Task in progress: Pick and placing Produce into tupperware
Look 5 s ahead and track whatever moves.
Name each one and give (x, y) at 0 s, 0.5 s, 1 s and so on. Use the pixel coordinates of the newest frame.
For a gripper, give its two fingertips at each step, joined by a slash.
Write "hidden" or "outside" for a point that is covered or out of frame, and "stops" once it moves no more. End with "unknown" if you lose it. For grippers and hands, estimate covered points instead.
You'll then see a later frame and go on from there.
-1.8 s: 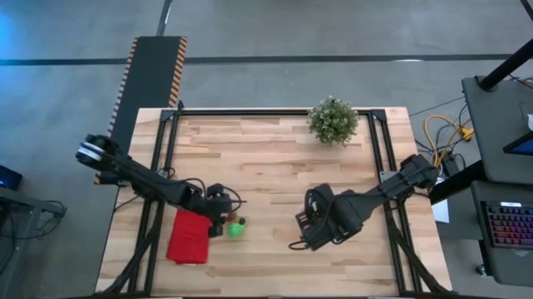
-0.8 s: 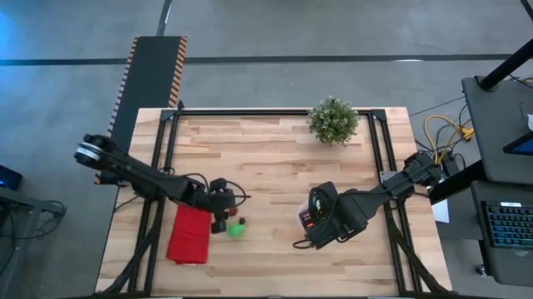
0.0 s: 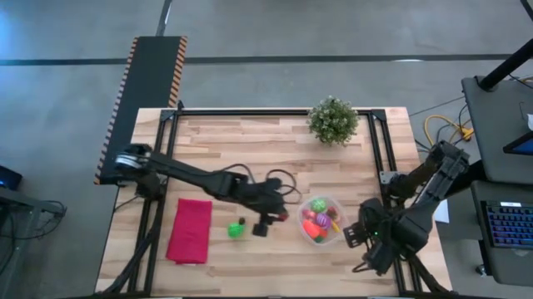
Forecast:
red toy strawberry: (282, 215) (313, 217) (311, 213) stops
robot's left gripper: (284, 208)/(283, 216) (319, 210)/(317, 218) (318, 210)/(316, 217) (315, 211)/(313, 218) (311, 205)/(309, 219) (253, 200)/(254, 213) (236, 203)/(238, 215) (240, 208)/(242, 220) (243, 212)/(244, 224) (245, 213)/(245, 225) (244, 216)/(245, 221)

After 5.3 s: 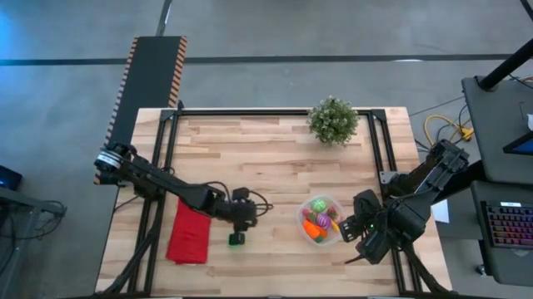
robot's left gripper: (255, 217)/(255, 222) (296, 213)/(295, 220) (313, 201)/(313, 207) (312, 202)/(311, 210) (293, 203)/(291, 216) (236, 209)/(235, 222) (227, 228)/(226, 242) (234, 231)/(234, 246) (237, 233)/(237, 248) (254, 224)/(253, 235) (242, 227)/(240, 239)

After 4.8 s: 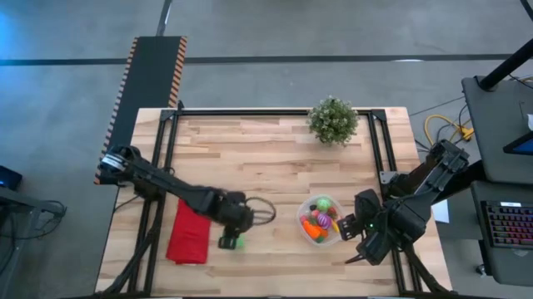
green toy pepper: (237, 243) (236, 242) (237, 242) (237, 240) (260, 227) (282, 213) (308, 215) (316, 221) stops
robot's left gripper: (244, 220)/(243, 230) (240, 227)/(237, 242) (240, 231)/(237, 246) (240, 232)/(237, 244) (245, 232)/(242, 242) (281, 208)/(279, 219) (307, 208)/(305, 218) (307, 211)/(306, 221) (302, 204)/(300, 214) (268, 206)/(265, 218) (215, 201)/(208, 209)
robot's right gripper: (347, 220)/(359, 216) (347, 220)/(359, 216) (347, 220)/(359, 216) (347, 220)/(359, 216) (348, 220)/(360, 216) (349, 222)/(361, 218) (354, 227)/(366, 224) (354, 227)/(366, 224) (344, 233)/(355, 231) (332, 220)/(338, 217) (319, 213)/(324, 207)

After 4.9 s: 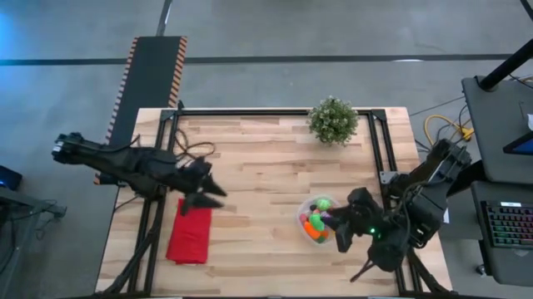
robot's left gripper: (224, 192)/(221, 201) (188, 194)/(177, 203) (165, 180)/(155, 191) (173, 177)/(164, 188) (180, 182)/(173, 192) (188, 182)/(181, 191) stops
robot's right gripper: (324, 218)/(328, 213) (298, 197)/(303, 190) (282, 165)/(282, 158) (335, 149)/(335, 143) (349, 154)/(349, 149) (355, 159)/(355, 153) (346, 162)/(346, 156) (338, 168)/(339, 163) (337, 172)/(338, 167) stops

